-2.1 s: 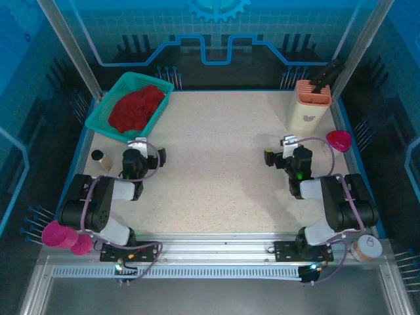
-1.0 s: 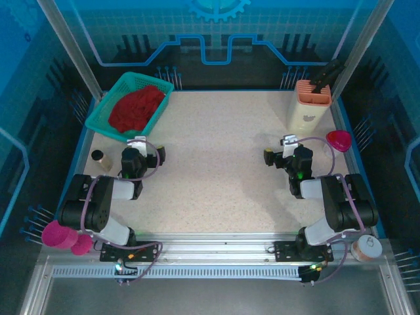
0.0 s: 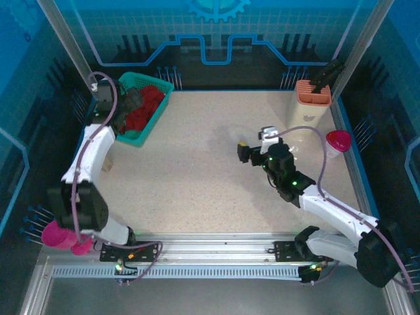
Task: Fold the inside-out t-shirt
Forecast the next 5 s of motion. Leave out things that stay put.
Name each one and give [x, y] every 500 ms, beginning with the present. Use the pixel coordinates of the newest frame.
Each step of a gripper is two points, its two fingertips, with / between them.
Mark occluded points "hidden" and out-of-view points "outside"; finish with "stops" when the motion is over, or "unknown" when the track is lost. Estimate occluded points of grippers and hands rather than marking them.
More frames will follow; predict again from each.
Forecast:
red t-shirt: [136, 110] [136, 110] [158, 105] [179, 99] [204, 178] [203, 176] [204, 172] [210, 166] [230, 164] [220, 179] [219, 179]
robot's left gripper: [112, 108]/[133, 96] [126, 106]/[146, 97] [145, 107]/[145, 107] [172, 69]/[173, 69] [190, 150]/[203, 153] [186, 212]/[203, 214] [187, 212]/[187, 212] [183, 169]/[183, 169] [192, 147]/[193, 147] [156, 167]/[158, 166] [182, 195]/[201, 196]
robot's right gripper: [243, 143]/[267, 138] [227, 162]/[248, 151] [241, 155]/[263, 151] [251, 144]/[274, 142] [237, 161]/[259, 155] [235, 192]/[249, 188] [234, 192]/[234, 192] [236, 157]/[237, 157] [256, 117]/[257, 116] [204, 185]/[211, 180] [250, 179]/[267, 181]

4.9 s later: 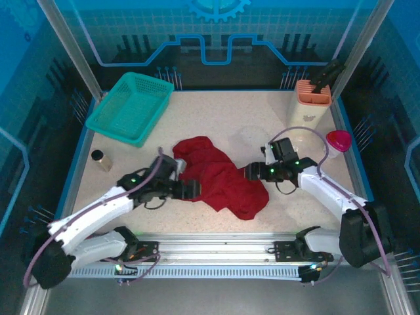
red t-shirt: [219, 179] [219, 179] [217, 180] [214, 182] [214, 181] [215, 177] [211, 126] [266, 167] [244, 174] [223, 178] [220, 176]
robot's left gripper: [179, 189]/[197, 189] [188, 186]/[188, 186] [171, 84]/[171, 84] [186, 193]/[200, 196] [163, 215]/[184, 211] [181, 177]/[182, 177] [162, 112]/[163, 113] [205, 152]/[205, 152] [171, 188]/[176, 186] [166, 221]/[182, 214] [172, 230]/[172, 230]
robot's right gripper: [248, 173]/[264, 174] [253, 174]/[254, 174] [293, 87]/[294, 87] [245, 164]/[259, 161] [232, 179]/[248, 172] [254, 165]/[255, 165] [295, 108]/[296, 108] [324, 89]/[324, 89] [203, 108]/[216, 101] [250, 184]/[268, 185] [261, 216]/[262, 216]

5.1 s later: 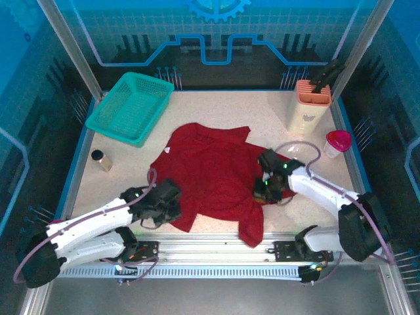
red t-shirt: [220, 176] [215, 169] [215, 169] [215, 169] [221, 153] [225, 143] [220, 148] [222, 140] [230, 137] [233, 141] [230, 148]
robot's left gripper: [177, 215]/[177, 215] [177, 205]/[192, 200] [177, 229]/[181, 229] [181, 216]/[182, 216] [171, 186]/[171, 186] [130, 104]/[130, 104] [146, 90]/[146, 90] [159, 29]/[159, 29] [167, 92]/[167, 92] [167, 169]/[182, 167] [181, 172]/[194, 168]
robot's right gripper: [257, 199]/[257, 199] [250, 169]/[263, 170] [262, 179]/[273, 182] [251, 166]/[260, 167] [253, 157]/[254, 157] [306, 101]/[307, 101] [309, 99]/[310, 99] [286, 64]/[286, 64] [271, 111]/[271, 111] [233, 194]/[243, 187] [238, 191]/[241, 190]

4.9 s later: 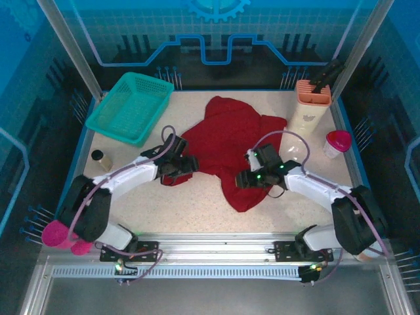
red t-shirt: [231, 147] [227, 153] [224, 156] [225, 158] [228, 165] [228, 168] [228, 167] [220, 152] stops
robot's left gripper: [181, 170]/[194, 166] [180, 151]/[192, 146] [159, 151]/[173, 147] [196, 139]/[210, 137] [190, 130]/[201, 128] [195, 126]/[208, 125] [194, 137]/[206, 135] [191, 122]/[204, 121] [205, 145]/[221, 145] [206, 191]/[220, 189] [201, 194]/[215, 191]
robot's right gripper: [238, 182]/[247, 181] [197, 232]/[201, 228] [269, 147]/[278, 152] [266, 174]/[266, 174] [267, 211]/[268, 211] [269, 181]/[280, 186] [267, 163]/[267, 164] [244, 187]/[248, 188] [260, 118]/[267, 121] [258, 131]/[265, 134] [255, 127]/[260, 129]

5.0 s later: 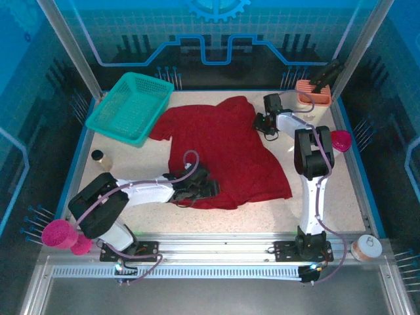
red t-shirt: [219, 154] [218, 157] [215, 161] [212, 167] stops
robot's left gripper: [201, 194]/[215, 191] [191, 197]/[206, 194] [186, 200]/[200, 196] [175, 209]/[190, 207] [221, 213]/[230, 226] [231, 211]/[231, 211] [228, 192]/[228, 192] [225, 189]/[225, 189] [217, 190]/[221, 195] [215, 199]/[215, 200] [210, 193]/[211, 194]
robot's right gripper: [255, 127]/[260, 129] [269, 123]/[269, 123] [281, 106]/[281, 106] [271, 97]/[280, 96] [262, 159]/[272, 161] [264, 202]/[275, 207] [239, 202]/[247, 197] [233, 205]/[238, 194] [241, 176]/[241, 176] [247, 171]/[247, 170] [241, 161]/[250, 158]

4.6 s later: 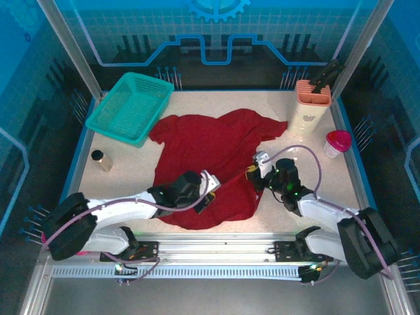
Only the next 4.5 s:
red t-shirt: [210, 167] [210, 167] [211, 167] [211, 167] [213, 166] [214, 165] [213, 160] [212, 158] [214, 171] [216, 184]
robot's left gripper: [213, 194]/[213, 195] [211, 198]/[213, 199] [204, 188]/[206, 188] [206, 188]/[212, 191] [211, 178]/[211, 178] [211, 165]/[211, 165] [210, 158]/[210, 158] [205, 145]/[205, 145] [177, 135]/[178, 135] [171, 170]/[171, 169]
robot's right gripper: [246, 170]/[247, 170] [244, 157]/[252, 156] [227, 190]/[233, 192] [223, 169]/[224, 170] [216, 196]/[220, 191] [201, 198]/[217, 180] [201, 161]/[222, 155] [209, 161]/[217, 158] [221, 148]/[221, 148] [219, 152]/[219, 151]

